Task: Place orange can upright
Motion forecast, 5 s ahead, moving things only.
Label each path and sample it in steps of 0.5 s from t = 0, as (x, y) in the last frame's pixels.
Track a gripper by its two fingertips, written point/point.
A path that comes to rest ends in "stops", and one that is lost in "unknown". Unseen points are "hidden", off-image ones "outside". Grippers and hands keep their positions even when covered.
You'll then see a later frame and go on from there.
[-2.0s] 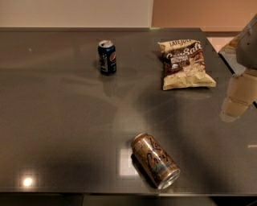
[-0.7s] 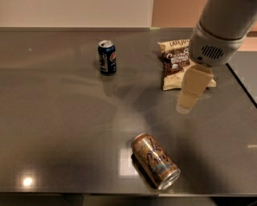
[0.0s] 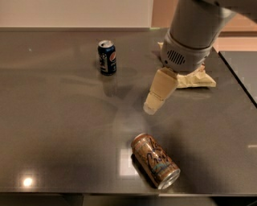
orange LaCroix can: (155, 161) (155, 161) (155, 161) (155, 161) (155, 161) (155, 161) (155, 161) (157, 156) (158, 145) (156, 119) (155, 103)
robot gripper: (149, 112)/(175, 54) (131, 122)/(176, 71) (116, 134)/(181, 97) (105, 147)/(175, 112) (105, 164)/(175, 129) (112, 168)/(177, 134) (121, 169)/(177, 139) (138, 159)/(165, 141) (139, 149)/(165, 131) (139, 124)/(163, 107) (137, 107)/(159, 91)

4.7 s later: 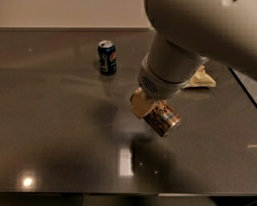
orange LaCroix can: (155, 111) (155, 99) (156, 95) (160, 97) (158, 99) (153, 89) (146, 85) (140, 85) (139, 90) (137, 94) (136, 99)
robot gripper: (138, 116)/(161, 99) (137, 102)/(158, 87) (139, 96)/(159, 81) (145, 96)/(162, 80) (145, 97)/(161, 82) (142, 88)/(158, 74) (136, 87)/(153, 70) (131, 91)/(149, 69) (129, 95)/(146, 73) (128, 99)/(145, 79) (128, 103)/(144, 84)

